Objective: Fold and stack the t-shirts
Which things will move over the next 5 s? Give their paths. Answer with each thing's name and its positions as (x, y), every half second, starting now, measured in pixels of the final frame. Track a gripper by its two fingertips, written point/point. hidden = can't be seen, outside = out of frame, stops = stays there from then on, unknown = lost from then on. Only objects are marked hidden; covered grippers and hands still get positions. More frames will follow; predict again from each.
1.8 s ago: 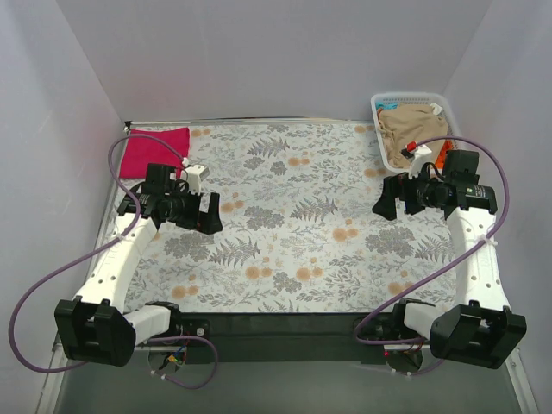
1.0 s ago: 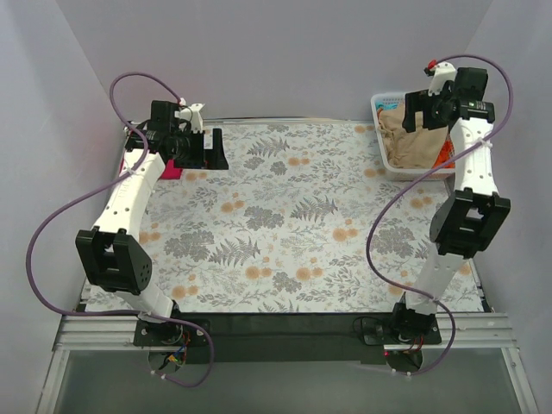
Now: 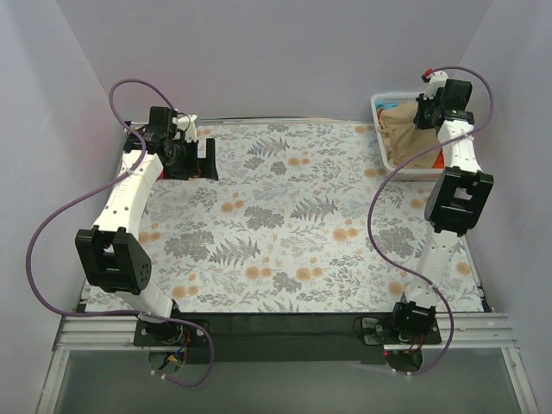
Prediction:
tan t-shirt: (413, 135) (417, 110) (399, 123) (320, 179) (285, 224) (282, 239) (282, 237) (283, 233) (283, 229) stops
robot's left gripper: (188, 178)/(219, 178) (198, 172)/(225, 170) (186, 160)/(211, 153) (183, 161)/(208, 155) (183, 173)/(209, 175) (215, 223)/(233, 239) (232, 226)/(245, 238) (228, 223)/(230, 224) (202, 202)/(214, 212) (264, 217)/(264, 243) (306, 248)/(292, 266)
robot's right gripper: (415, 119)/(417, 119) (441, 65)/(443, 65) (427, 47)/(429, 46) (332, 108)/(333, 106) (289, 212)/(298, 196) (304, 246)/(314, 229) (305, 278)/(320, 262) (319, 247)/(320, 246) (303, 196)/(304, 195) (278, 187)/(280, 184) (336, 176)/(350, 169)

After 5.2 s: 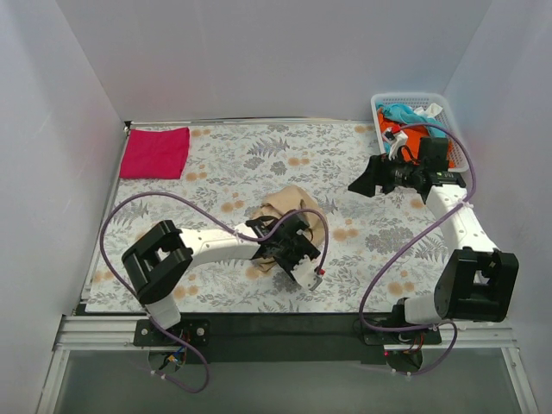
tan t-shirt: (287, 227) (288, 213) (280, 208) (270, 204) (270, 204) (268, 204) (268, 204) (268, 204) (268, 204) (268, 204) (267, 196)
robot's left gripper: (307, 247)/(296, 260) (321, 175)/(321, 179) (240, 159)/(242, 160) (236, 179)/(238, 179) (231, 176)/(233, 177) (222, 170)/(224, 170) (211, 180)/(221, 182) (219, 153)/(229, 174) (232, 176)/(232, 180) (225, 179)/(226, 182) (222, 178)/(223, 181)
robot's right gripper: (348, 186)/(362, 180) (354, 192)/(369, 185) (335, 214)/(348, 208) (321, 205)/(333, 200) (321, 205)/(326, 203) (330, 203)/(331, 203) (343, 197)/(344, 196) (336, 207)/(339, 205) (329, 207)/(338, 204) (323, 206)/(333, 204) (312, 202)/(319, 198)

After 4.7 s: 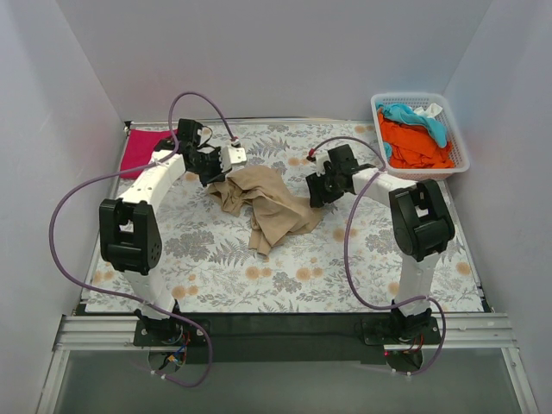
tan t-shirt: (268, 204) (267, 190) (265, 175) (263, 160) (264, 162) (275, 185) (284, 233) (272, 247) (274, 246) (277, 243) (279, 241)
robot's left gripper: (224, 179)/(225, 181) (214, 166)/(215, 168) (179, 130)/(181, 131) (143, 80)/(147, 81) (122, 75)/(127, 77) (52, 99)/(62, 102) (77, 90)/(85, 92) (162, 138)/(165, 139) (203, 140)/(205, 140) (199, 124)/(211, 126) (192, 187)/(200, 188)
robot's right gripper: (312, 205)/(322, 199) (321, 199)/(322, 199) (354, 160)/(355, 159) (393, 123)/(395, 121) (429, 112)/(432, 111) (523, 126)/(527, 125) (478, 110)/(481, 108) (379, 154)/(381, 152) (362, 159)/(363, 158) (357, 155)/(378, 140) (358, 202)/(369, 190)

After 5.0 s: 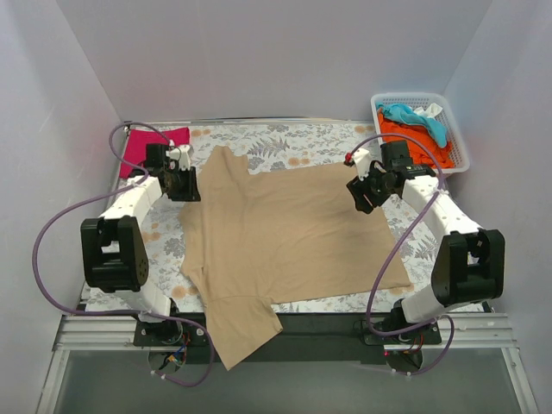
tan t-shirt: (279, 241) (274, 235) (269, 227) (265, 222) stops
robot's left gripper: (193, 199)/(201, 199) (183, 201)/(189, 200) (182, 185)/(191, 184) (176, 209)/(186, 211) (168, 248)/(177, 250) (170, 212)/(185, 217) (185, 135)/(200, 135) (194, 141)/(208, 140) (194, 144)/(209, 143) (194, 138)/(210, 138) (201, 139)/(216, 140)
robot's right gripper: (357, 208)/(369, 196) (354, 226)/(363, 218) (352, 212)/(362, 203) (354, 256)/(359, 249) (371, 268)/(375, 261) (366, 241)/(371, 228) (354, 160)/(362, 153) (356, 160)/(367, 154) (358, 159)/(369, 155) (360, 158)/(361, 157) (358, 158)/(359, 158)

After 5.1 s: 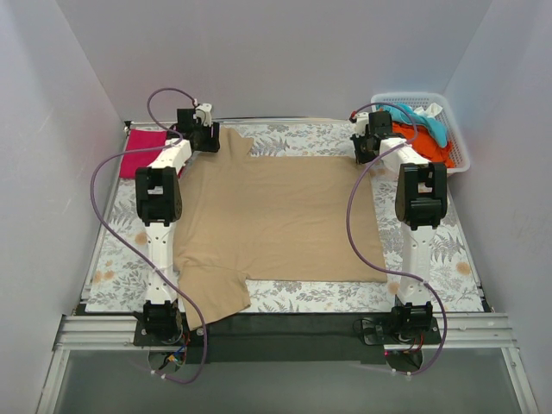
tan t-shirt: (267, 223) (267, 222) (266, 220) (265, 218) (265, 227) (265, 233) stops
robot's left gripper: (205, 145)/(219, 147) (210, 146)/(212, 146) (205, 131)/(208, 131) (195, 139)/(197, 140) (194, 150)/(196, 151) (191, 167)/(194, 167) (193, 198)/(195, 199) (196, 219)/(199, 219) (192, 186)/(203, 190) (196, 191)/(206, 194) (198, 188)/(205, 190)
robot's right gripper: (357, 161)/(358, 161) (357, 162)/(358, 161) (360, 154)/(361, 153) (363, 151)/(364, 150) (362, 165)/(364, 165) (363, 166)/(364, 165) (362, 185)/(363, 184) (362, 188)/(364, 187) (363, 181)/(368, 176) (359, 180)/(363, 176) (360, 191)/(364, 187)

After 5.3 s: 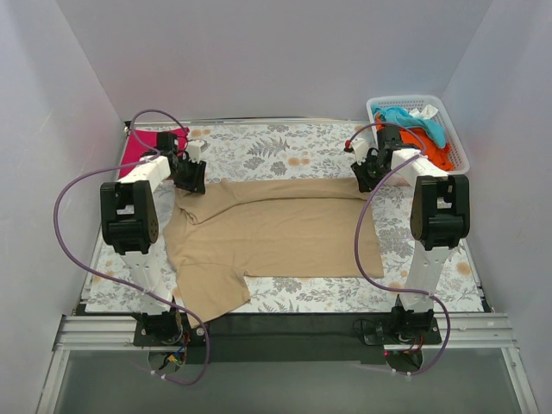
tan t-shirt: (265, 236) (265, 236) (265, 236) (265, 236) (265, 236) (265, 236) (265, 236) (266, 235) (277, 228) (276, 227) (270, 223)
robot's left gripper: (197, 190)/(206, 192) (200, 194)/(204, 195) (205, 209)/(207, 210) (211, 234)/(214, 238) (217, 209)/(226, 215) (232, 225)/(239, 231) (200, 187)/(209, 189) (176, 193)/(187, 194) (192, 192)/(203, 193) (198, 192)/(209, 193) (198, 177)/(212, 179)
robot's right gripper: (360, 191)/(364, 187) (361, 191)/(365, 187) (362, 192)/(365, 189) (364, 197)/(366, 195) (363, 192)/(366, 189) (361, 192)/(364, 189) (354, 188)/(359, 185) (353, 188)/(358, 185) (353, 175)/(359, 170) (356, 195)/(363, 188) (358, 207)/(368, 193)

